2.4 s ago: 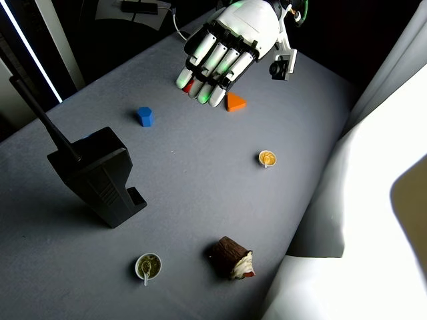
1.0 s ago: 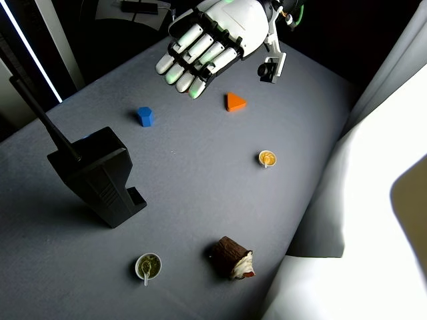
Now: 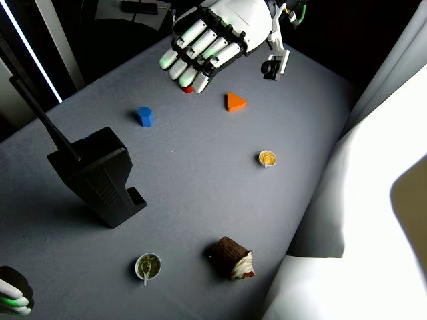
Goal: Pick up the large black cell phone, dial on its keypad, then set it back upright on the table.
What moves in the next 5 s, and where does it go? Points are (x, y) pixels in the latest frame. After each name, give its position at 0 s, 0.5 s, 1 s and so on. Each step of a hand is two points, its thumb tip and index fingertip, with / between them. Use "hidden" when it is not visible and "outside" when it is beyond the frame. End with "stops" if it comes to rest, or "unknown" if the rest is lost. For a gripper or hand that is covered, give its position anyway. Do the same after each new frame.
large black cell phone: (98, 175) (98, 175) (98, 175) (98, 175) (98, 175) (99, 176) (100, 173) (110, 171) (132, 164) (157, 154) (166, 136)
left robot hand: (0, 183)/(22, 294) (43, 162)/(55, 276) (63, 148)/(80, 266) (65, 124)/(104, 242) (69, 119)/(117, 231) (87, 141)/(134, 221) (87, 148)/(137, 187) (97, 147)/(147, 178) (117, 142)/(167, 170) (139, 136)/(189, 159) (145, 116)/(201, 134)
right robot hand: (175, 32)/(163, 66) (175, 30)/(160, 63) (179, 33)/(168, 66) (187, 39)/(180, 75) (190, 41)/(185, 78) (191, 40)/(186, 76) (191, 41)/(186, 78) (191, 43)/(186, 80) (200, 61)/(184, 77) (213, 85)/(183, 73) (220, 87)/(193, 81)

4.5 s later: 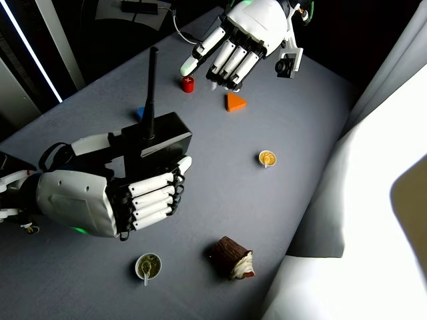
large black cell phone: (157, 154) (166, 136) (174, 118) (183, 100) (184, 99) (185, 99) (186, 101) (186, 101) (187, 106) (187, 118) (184, 135)
left robot hand: (139, 136)/(189, 159) (145, 116)/(201, 134) (152, 96)/(212, 109) (159, 77)/(223, 83) (160, 75)/(225, 78) (161, 75)/(226, 76) (162, 76)/(227, 78) (162, 77)/(226, 79) (160, 79)/(227, 82) (162, 94)/(229, 103) (161, 113)/(224, 129)
right robot hand: (213, 85)/(183, 73) (220, 87)/(193, 81) (227, 88)/(203, 89) (234, 90)/(213, 97) (243, 90)/(219, 105) (255, 90)/(230, 111) (272, 92)/(249, 115) (249, 90)/(221, 100) (238, 86)/(212, 90) (234, 81)/(210, 84) (193, 55)/(182, 76)

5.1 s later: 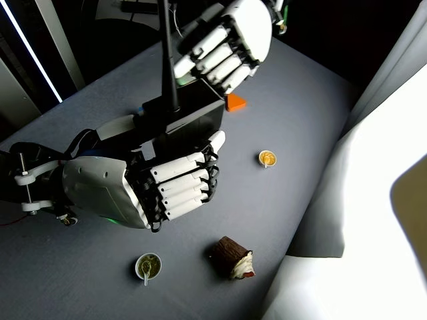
large black cell phone: (183, 138) (166, 158) (163, 161) (160, 164) (155, 171) (150, 180) (146, 183) (145, 183) (145, 182) (145, 184) (142, 185)
left robot hand: (161, 117)/(222, 134) (147, 137)/(202, 156) (142, 141)/(199, 161) (141, 145)/(196, 164) (139, 151)/(191, 172) (135, 158)/(185, 183) (131, 160)/(179, 187) (130, 159)/(178, 187) (130, 159)/(179, 185) (131, 160)/(187, 203) (139, 153)/(185, 226)
right robot hand: (183, 49)/(175, 75) (173, 64)/(172, 73) (234, 21)/(241, 27) (236, 12)/(243, 17) (233, 11)/(241, 16) (228, 15)/(235, 20) stops

